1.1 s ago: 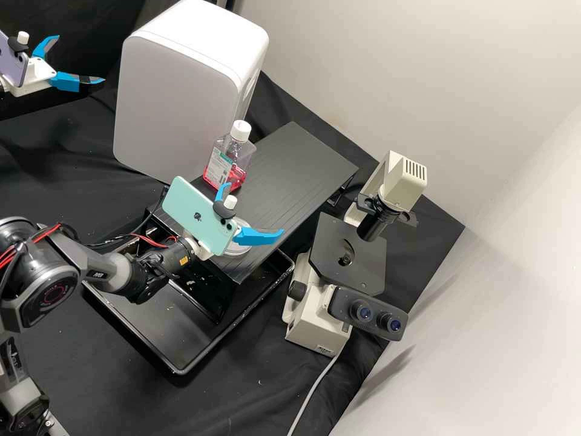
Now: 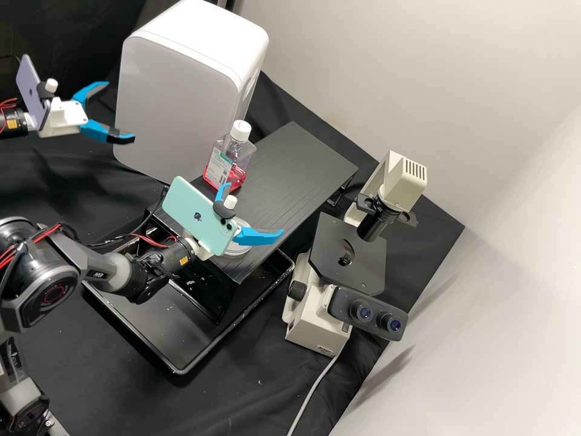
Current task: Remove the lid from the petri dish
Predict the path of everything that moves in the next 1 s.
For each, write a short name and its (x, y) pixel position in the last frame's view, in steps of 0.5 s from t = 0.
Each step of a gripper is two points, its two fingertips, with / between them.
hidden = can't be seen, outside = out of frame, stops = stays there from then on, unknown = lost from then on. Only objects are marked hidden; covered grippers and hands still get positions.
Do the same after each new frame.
robot's left gripper: (128, 138)/(103, 89) (113, 195)/(114, 142) (95, 217)/(111, 162)

